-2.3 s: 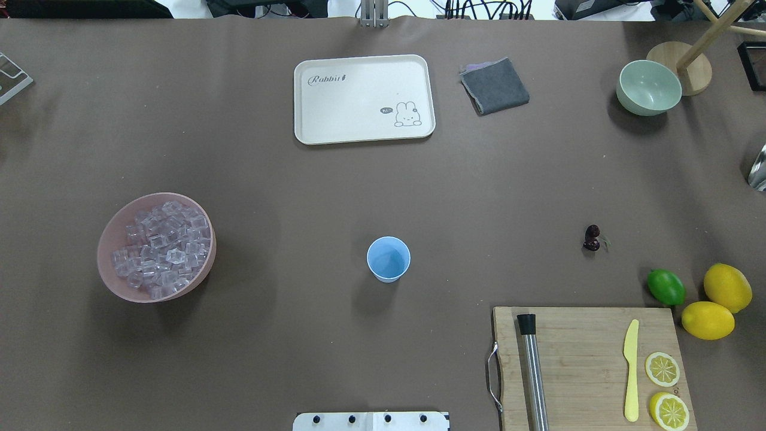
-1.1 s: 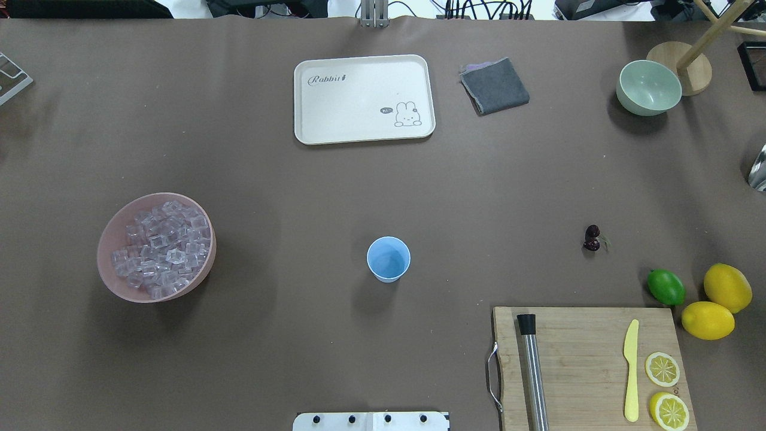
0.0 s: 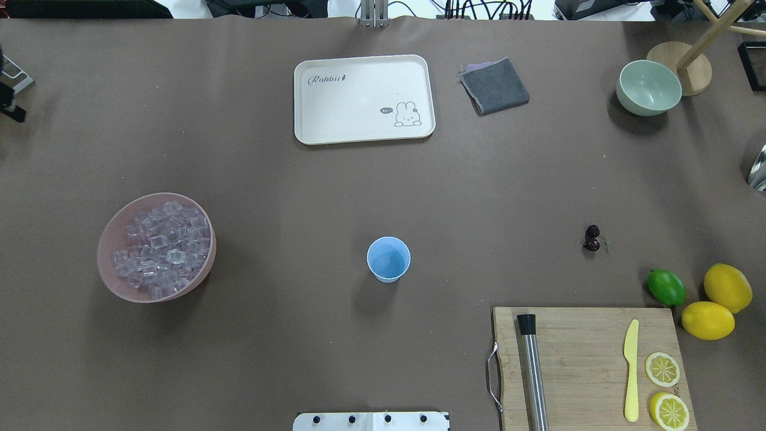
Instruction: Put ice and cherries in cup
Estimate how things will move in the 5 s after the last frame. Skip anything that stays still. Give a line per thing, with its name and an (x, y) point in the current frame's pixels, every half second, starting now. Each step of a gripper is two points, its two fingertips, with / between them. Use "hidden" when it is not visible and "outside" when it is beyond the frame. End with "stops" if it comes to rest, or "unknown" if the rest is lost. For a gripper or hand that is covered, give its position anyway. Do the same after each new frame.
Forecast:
clear ice cube: (169, 273) (169, 273) (169, 273) (169, 273) (169, 273) (169, 273) (169, 274) (172, 276) (173, 276) (174, 275) (177, 252)
robot's left gripper: outside/(22, 118) (107, 162)/(155, 151) (127, 218)/(175, 206) (130, 248)/(178, 238) (138, 266)/(186, 255) (141, 277)/(189, 261) (151, 281)/(196, 262) (160, 289)/(205, 270) (164, 288)/(206, 270) (176, 285)/(199, 275) (172, 275)/(195, 265)

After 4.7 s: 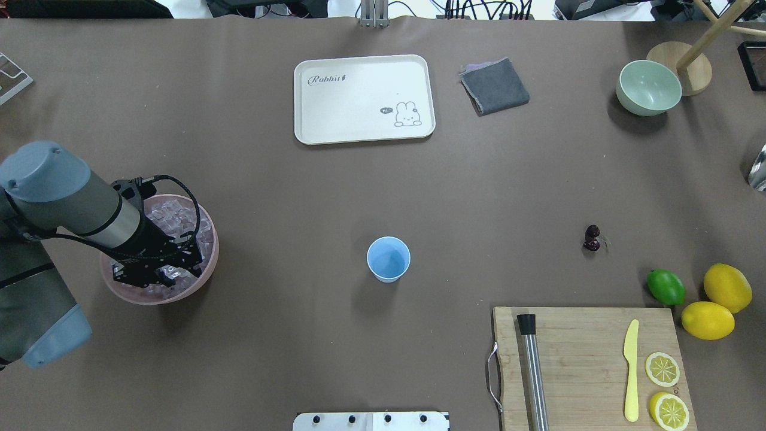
clear ice cube: (175, 274) (178, 239) (181, 204) (191, 172) (227, 160) (234, 166) (248, 185) (226, 142) hidden hidden (144, 43)
robot's left gripper: (176, 283)/(198, 273) (169, 266)/(192, 255) (169, 226)/(192, 214) (200, 188)/(222, 175) (238, 178)/(260, 165) (240, 186)/(263, 174) (254, 204)/(277, 193) (237, 164)/(259, 151) (123, 44)/(142, 24) outside (116, 29)/(135, 6)

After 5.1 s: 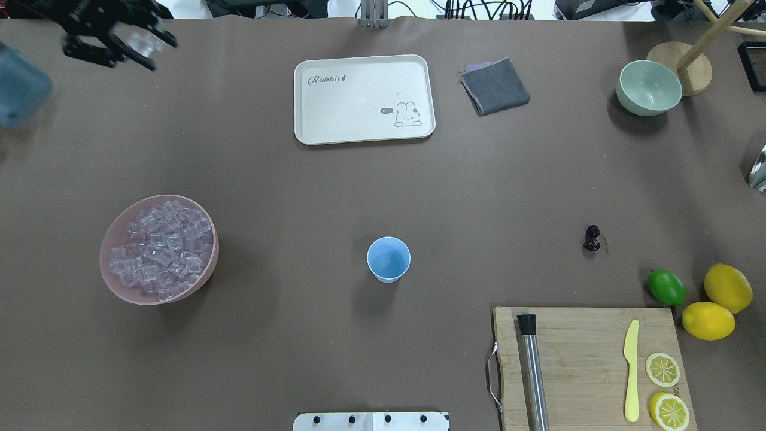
clear ice cube: (144, 43) (272, 182) (322, 223) (360, 248) (386, 265) stops
robot's left gripper: (155, 65)/(175, 45) (280, 203)/(302, 190) (344, 257)/(366, 245) (379, 273)/(401, 260) (386, 278)/(408, 265) (373, 281)/(414, 256) (317, 223)/(356, 197) (210, 151)/(250, 126) (132, 145)/(179, 130) (140, 231)/(189, 224) (128, 260)/(176, 257)
robot's right gripper: outside outside outside outside outside outside outside outside outside outside (765, 159)/outside

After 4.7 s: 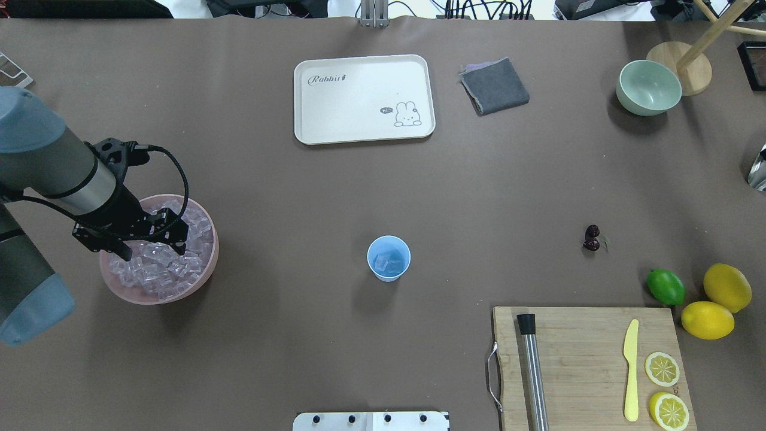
robot's left gripper: (133, 252)/(183, 247) (126, 257)/(174, 255) (119, 242)/(166, 242) (118, 236)/(165, 237) (118, 233)/(163, 237) (129, 241)/(172, 248) (128, 238)/(169, 249) (120, 240)/(162, 253) (119, 250)/(162, 264) (123, 252)/(162, 266) (132, 257)/(157, 265)

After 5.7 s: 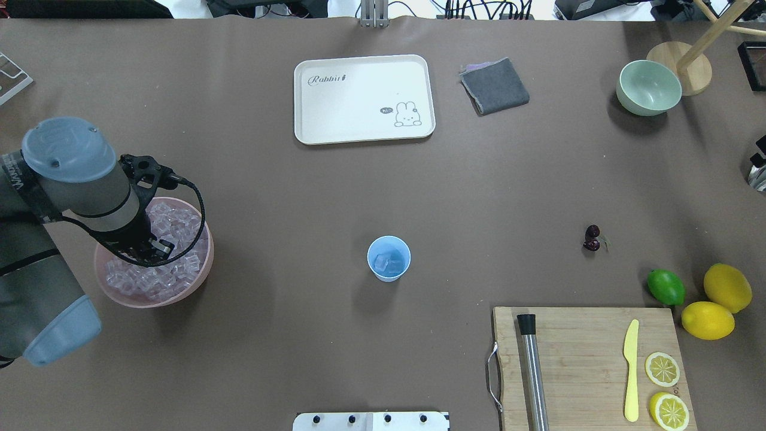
robot's left gripper: (147, 260)/(147, 260) (140, 258)/(153, 263) (128, 239)/(149, 263) (128, 233)/(138, 267) (121, 232)/(132, 275) (119, 235)/(129, 278) (117, 239)/(127, 281) (120, 246)/(131, 287) (121, 255)/(129, 283) (124, 263)/(127, 273) (131, 256)/(134, 266)

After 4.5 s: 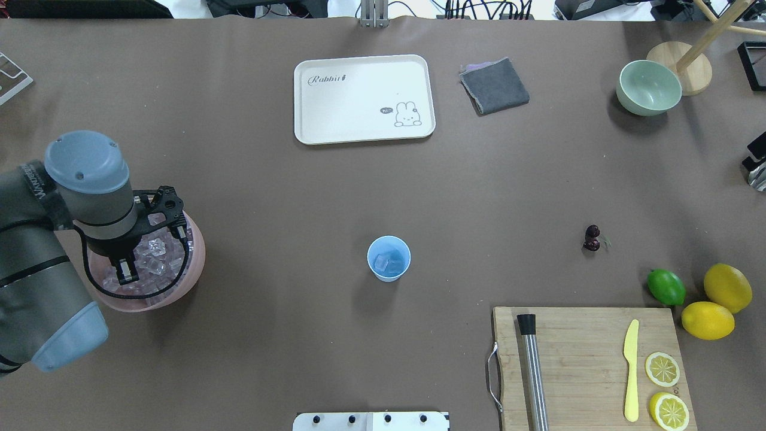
clear ice cube: (130, 277) (137, 268) (157, 248) (200, 226) (255, 238) (301, 248) (332, 249) (364, 251) (386, 253) stops
robot's left gripper: (125, 262)/(127, 272) (131, 256)/(134, 266) (137, 238)/(142, 248) (181, 225)/(191, 231) (259, 236)/(270, 236) (300, 253)/(310, 248) (353, 271)/(363, 264) (380, 265)/(389, 258) (383, 257)/(392, 250) (376, 259)/(396, 244) (346, 242)/(385, 214)
robot's right gripper: (748, 167)/outside (747, 166)/outside (747, 166)/outside (746, 165)/outside (746, 164)/outside (746, 164)/outside (746, 164)/outside (746, 164)/outside (746, 164)/outside (745, 163)/outside (736, 156)/outside

